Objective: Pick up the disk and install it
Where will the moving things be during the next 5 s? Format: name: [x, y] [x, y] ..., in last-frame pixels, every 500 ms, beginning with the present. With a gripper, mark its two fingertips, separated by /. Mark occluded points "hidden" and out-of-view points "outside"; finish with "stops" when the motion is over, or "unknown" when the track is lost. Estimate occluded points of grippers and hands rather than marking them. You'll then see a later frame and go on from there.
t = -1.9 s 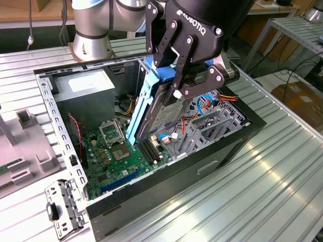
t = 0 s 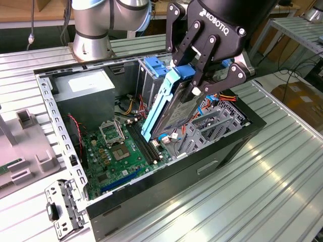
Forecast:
hard disk in blue caddy: [184, 99] [189, 100] [194, 101] [198, 102] [203, 103] [205, 102] [207, 102] [210, 101] [211, 101] [213, 100] [214, 100]
gripper: [179, 86]/[190, 99] [186, 85]/[197, 97] [190, 86]/[201, 98] [193, 86]/[204, 98] [197, 91]/[209, 102] [198, 91]/[209, 102] [204, 89]/[216, 100] [204, 89]/[216, 100] [205, 89]/[216, 101] [207, 90]/[217, 101] [210, 88]/[220, 100]

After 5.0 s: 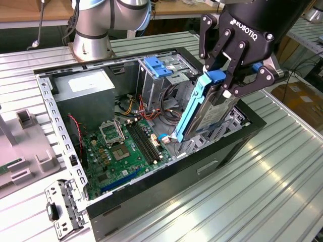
hard disk in blue caddy: [214, 100] [217, 99] [220, 98] [222, 97] [224, 96] [227, 95] [229, 95] [231, 94] [233, 93] [235, 92] [237, 91]
gripper: [210, 88]/[220, 100] [213, 88]/[223, 99] [215, 86]/[225, 98] [217, 86]/[227, 97] [220, 85]/[231, 96] [223, 84]/[233, 94] [225, 83]/[235, 93] [227, 82]/[237, 93] [229, 81]/[240, 92] [232, 80]/[242, 91] [233, 80]/[243, 90]

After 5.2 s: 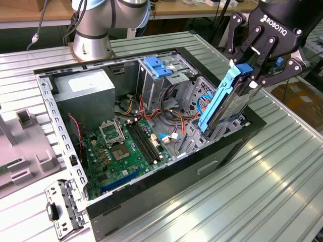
hard disk in blue caddy: [237, 91] [239, 91] [241, 90] [243, 89] [252, 86] [257, 84] [258, 84] [258, 84] [258, 84] [255, 85] [252, 86]
gripper: [234, 80]/[244, 90] [236, 79]/[246, 89] [238, 78]/[248, 88] [240, 78]/[250, 88] [242, 77]/[252, 87] [255, 72]/[265, 81] [256, 71]/[266, 80] [256, 71]/[266, 80] [256, 71]/[266, 80] [255, 72]/[265, 81] [252, 73]/[262, 82]

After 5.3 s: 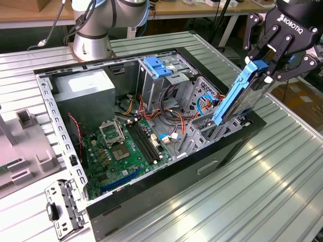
hard disk in blue caddy: [250, 86] [246, 88] [241, 89] [236, 89] [233, 90] [230, 90] [227, 91] [225, 93] [224, 95] [223, 97] [222, 99]
gripper: [249, 74]/[259, 84] [244, 76]/[254, 86] [240, 77]/[250, 87] [234, 77]/[244, 87] [232, 79]/[241, 89] [228, 78]/[237, 88] [226, 79]/[235, 88] [224, 82]/[233, 91] [223, 83]/[232, 93] [223, 85]/[231, 94] [222, 87]/[230, 96]

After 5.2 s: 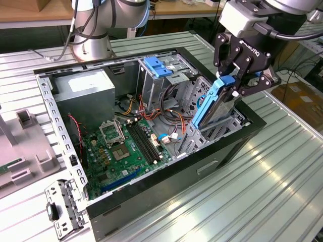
hard disk in blue caddy: [222, 99] [221, 101] [220, 103] [219, 104] [219, 105] [218, 106] [218, 106] [214, 114] [208, 123] [203, 133] [203, 133]
gripper: [221, 87]/[230, 97] [221, 89]/[229, 98] [220, 91]/[228, 100] [219, 92]/[227, 101] [218, 93]/[227, 102] [218, 94]/[226, 103] [218, 95]/[226, 104] [218, 95]/[226, 104] [217, 93]/[227, 105] [220, 98]/[223, 101] [221, 99]/[222, 100]

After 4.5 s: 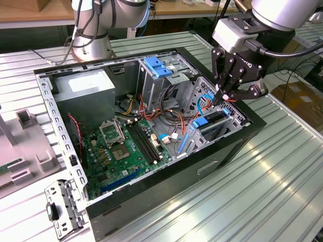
gripper: [220, 98]/[223, 101] [221, 99]/[222, 100] [222, 99]/[222, 99] [224, 98]/[224, 99] [225, 99]/[225, 99] [227, 99]/[227, 100] [229, 99]/[230, 99] stops

